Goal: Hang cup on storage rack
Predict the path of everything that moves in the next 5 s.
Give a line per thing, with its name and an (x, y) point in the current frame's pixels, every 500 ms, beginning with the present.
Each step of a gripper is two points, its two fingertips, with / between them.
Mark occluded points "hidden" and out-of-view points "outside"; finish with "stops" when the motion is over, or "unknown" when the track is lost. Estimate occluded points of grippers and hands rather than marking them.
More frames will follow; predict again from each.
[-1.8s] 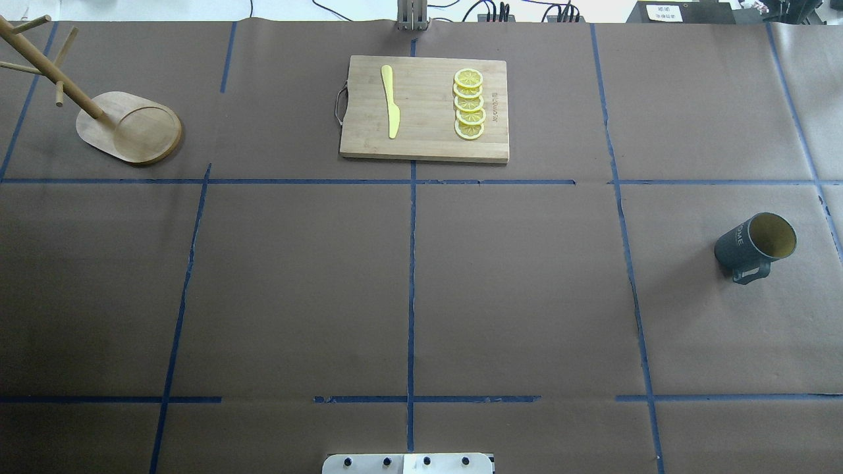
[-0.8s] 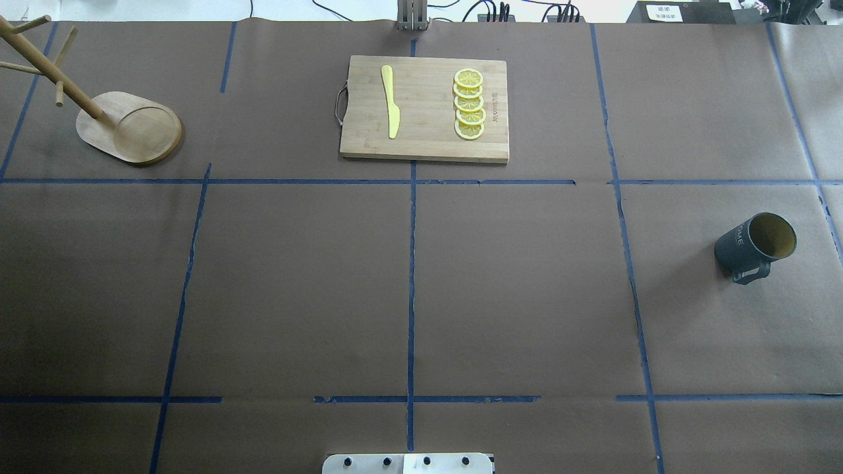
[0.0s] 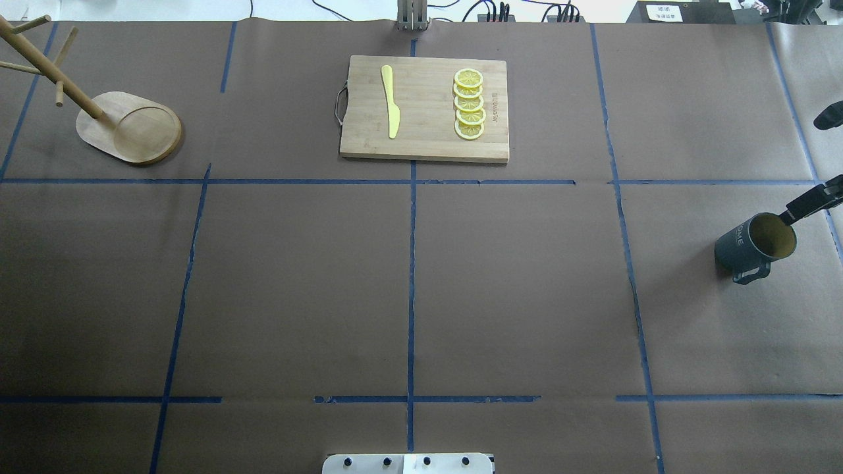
dark teal mug: (755, 248) (755, 248) (755, 248) (755, 248) (730, 232) (705, 215) (665, 198) (581, 186) (535, 178) (500, 176) (475, 195)
robot's right gripper: (783, 220)/(824, 203) (763, 233)/(802, 216) (753, 239)/(792, 222) (752, 243)/(779, 231) (762, 238)/(764, 237) (751, 229)/(754, 228) (687, 200)/(689, 200) (586, 194)/(589, 194) (522, 202)/(525, 203) (537, 178)/(540, 179) (532, 203)/(534, 204)

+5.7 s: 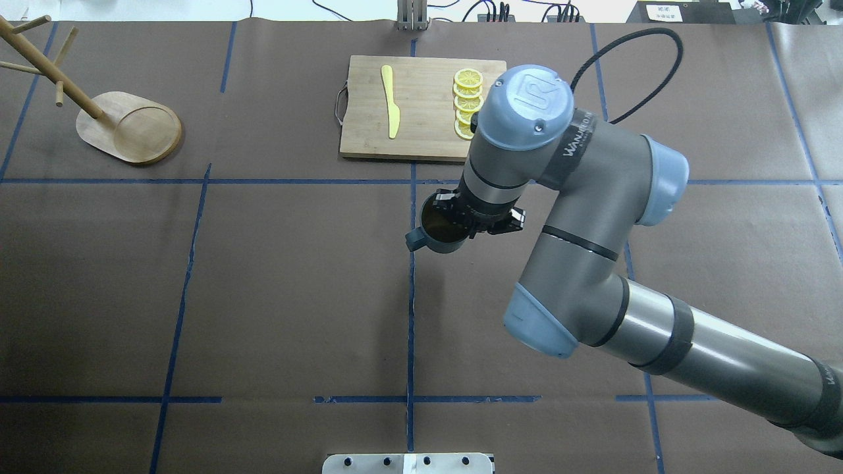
dark teal mug: (441, 221) (419, 242) (404, 255) stops
robot's left gripper: outside outside outside outside outside outside outside outside outside (3, 153)/(28, 177) (176, 192)/(201, 226)
robot's right gripper: (450, 238)/(452, 239) (437, 259)/(440, 259) (427, 265)/(430, 265) (412, 253)/(447, 258) (467, 187)/(525, 192) (644, 133)/(700, 126) (826, 166)/outside outside outside outside outside

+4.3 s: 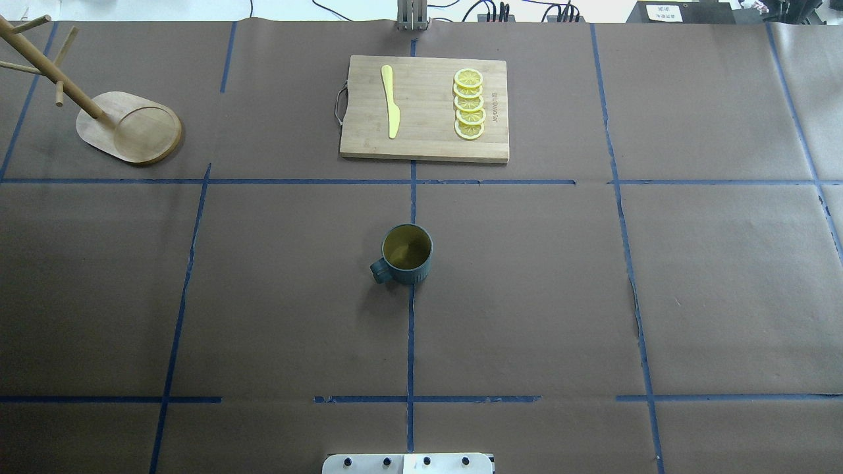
dark teal mug: (403, 254) (403, 254) (403, 254) (403, 254) (403, 254) (403, 254) (403, 254) (407, 253) (408, 243) (393, 207) (379, 171)
robot's left gripper: outside (109, 177)/(133, 207) (253, 216)/(279, 253) (331, 261)/(361, 300) (353, 272)/(385, 310) (359, 269)/(390, 307) (365, 260)/(394, 297) (372, 263)/(395, 291) (386, 271)/(393, 279) (389, 262)/(397, 268) (374, 212)/(383, 211)

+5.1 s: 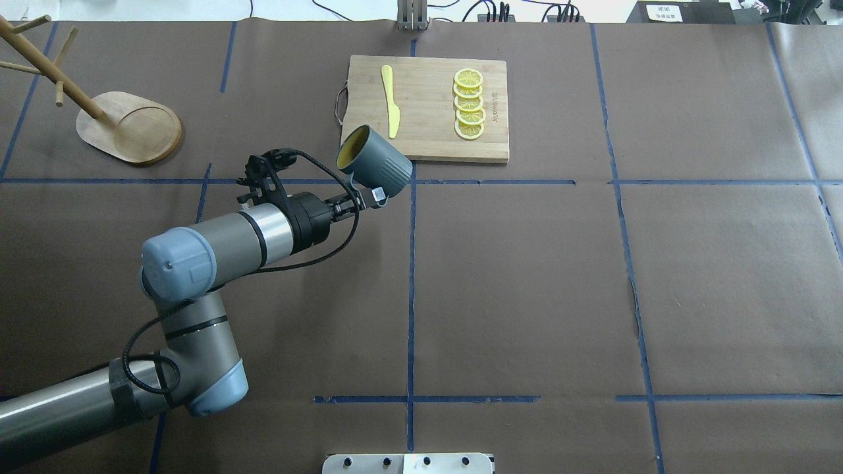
dark teal mug: (375, 162) (292, 82) (229, 26) (167, 21) (126, 20) (101, 23) (81, 19) (68, 14) (51, 30) stops
robot's left gripper: (366, 194)/(373, 191) (292, 95)/(296, 85) (220, 30)/(221, 16) (143, 12)/outside (104, 35)/(103, 20) (71, 30)/(67, 14) (56, 7)/outside (45, 18)/(39, 3) (30, 40)/(24, 25) (27, 48)/(21, 35) (29, 69)/(7, 17)

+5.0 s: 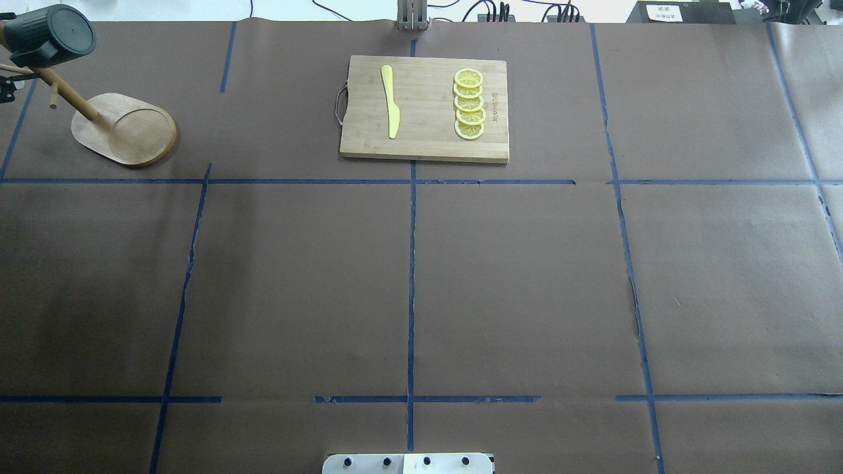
robot's left gripper: (29, 69)/(7, 18) (23, 82)/outside (1, 118)/outside outside outside outside outside outside outside outside outside

